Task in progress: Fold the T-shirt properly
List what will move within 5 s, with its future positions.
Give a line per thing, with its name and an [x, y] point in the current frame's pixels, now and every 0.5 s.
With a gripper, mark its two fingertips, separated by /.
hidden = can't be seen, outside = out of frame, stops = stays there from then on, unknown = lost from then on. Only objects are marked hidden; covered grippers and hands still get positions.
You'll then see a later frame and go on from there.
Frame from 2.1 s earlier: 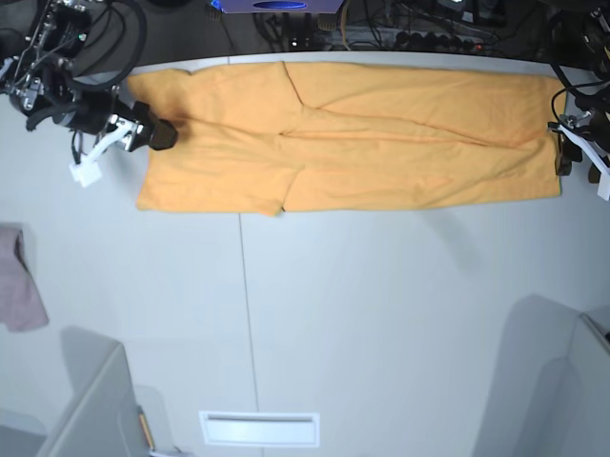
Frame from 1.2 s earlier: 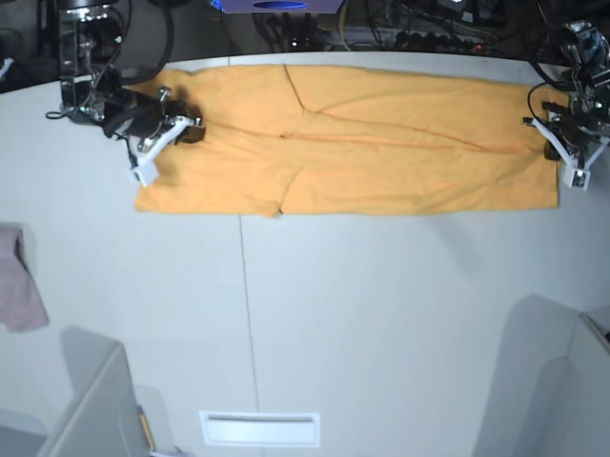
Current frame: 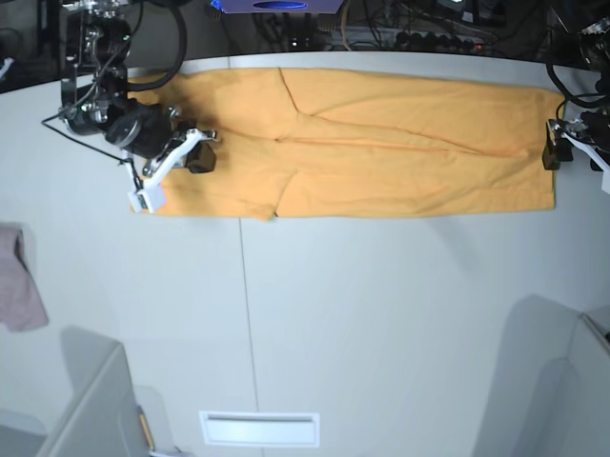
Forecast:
orange T-shirt: [342, 144] [342, 144] [342, 144] [360, 146] [339, 146] [326, 146] [315, 146] stops
robot's left gripper: [586, 169]/[544, 167] [565, 160]/[527, 162] [546, 157]/[544, 157] [571, 169]/[569, 169] [477, 168]/[474, 167] [400, 174]/[397, 173] [364, 165]/[361, 164] [361, 169]/[359, 167] [365, 161]/[362, 159] [363, 163]/[361, 162] [332, 146]/[306, 125]
robot's right gripper: [208, 174]/[208, 174] [208, 173]/[208, 173] [208, 172]/[208, 172] [227, 178]/[227, 178] [205, 176]/[205, 176] stops

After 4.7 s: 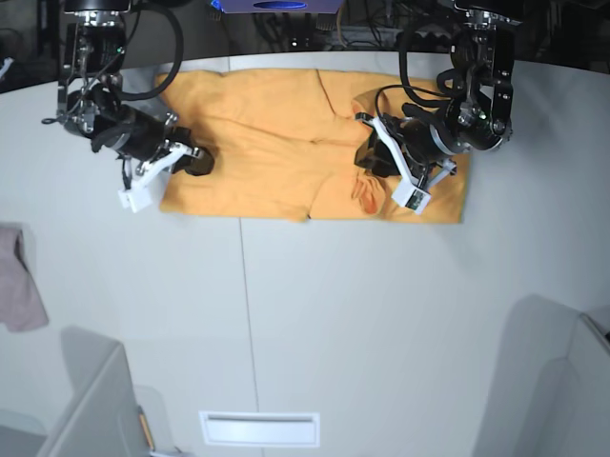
orange T-shirt: [314, 146] [314, 146] [314, 146] [314, 146] [314, 146] [304, 153] [289, 163] [304, 166] [326, 166] [334, 165] [340, 165]
robot's left gripper: [370, 166]/[353, 157] [322, 138]/[296, 116] [445, 183]/[445, 183] [557, 177]/[557, 177] [505, 154]/[505, 154] [478, 155]/[478, 155] [411, 176]/[411, 176] [411, 178]/[411, 177] [412, 175]/[412, 175] stops
robot's right gripper: [205, 176]/[205, 176] [205, 179]/[205, 179] [178, 189]/[162, 176] [188, 169]/[169, 154] [218, 163]/[200, 152] [193, 176]/[191, 175] [173, 196]/[171, 195] [219, 212]/[216, 211] [294, 208]/[291, 207] [343, 207]/[340, 207] [366, 185]/[363, 186]

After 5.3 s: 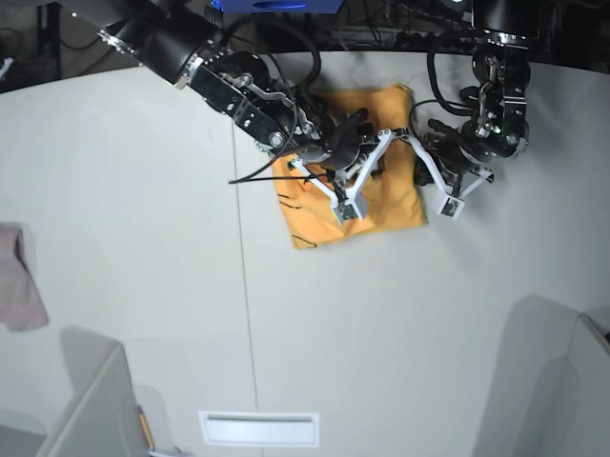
robot's left gripper: [412, 172]/[412, 172] [508, 178]/[508, 178] [570, 163]/[570, 163] [592, 154]/[592, 154] stops
robot's right gripper: [378, 174]/[375, 175] [409, 156]/[370, 164] [487, 105]/[458, 136] [328, 204]/[327, 204] [296, 185]/[295, 185] [306, 192]/[306, 192] [368, 207]/[368, 207] [447, 225]/[447, 225] [338, 159]/[337, 159] [372, 162]/[372, 162] [422, 236]/[421, 236]

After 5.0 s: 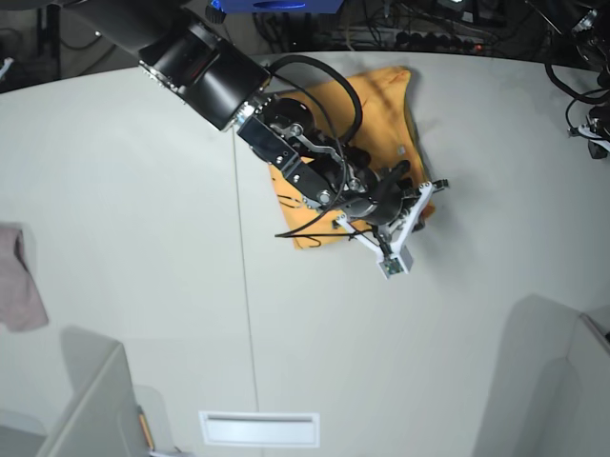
robot's left gripper: [590, 155]/[590, 155] [590, 156]/[590, 156] [591, 156]/[591, 156] [591, 156]/[590, 156] [581, 163]/[581, 163] [515, 138]/[508, 137] [478, 130]/[442, 135] [429, 150]/[395, 156] [423, 160]/[400, 174] [403, 171]/[400, 171] [382, 185]/[378, 182]
robot's right gripper: [419, 229]/[419, 229] [414, 219]/[413, 219] [376, 204]/[375, 204] [422, 188]/[422, 188] [437, 200]/[437, 200] [268, 211]/[268, 211] [220, 189]/[220, 189] [220, 188]/[220, 188] [220, 188]/[220, 188] [209, 196]/[209, 196] [143, 178]/[143, 178]

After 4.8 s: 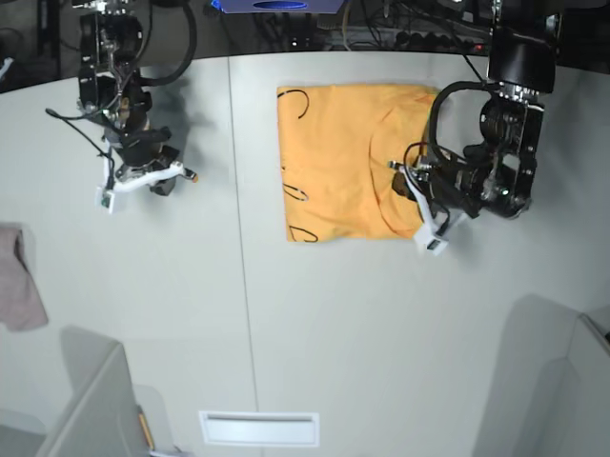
orange T-shirt: [356, 162] [334, 155] [309, 149] [309, 165] [307, 169] [308, 175] stops
robot's left gripper: [394, 183]/[391, 181] [347, 190]/[345, 186] [324, 207]/[324, 203] [297, 211]/[298, 207] [291, 212]/[292, 208] [290, 237]/[295, 211] [273, 287]/[278, 234] [339, 287]/[339, 287] [419, 196]/[419, 195] [418, 40]/[418, 40] outside
robot's right gripper: [163, 195]/[163, 195] [120, 163]/[120, 163] [107, 146]/[107, 145] [114, 143]/[114, 143] [117, 152]/[117, 152] [120, 151]/[120, 151] [116, 170]/[116, 170] [119, 185]/[119, 185] [113, 141]/[113, 141] [141, 50]/[141, 50] outside

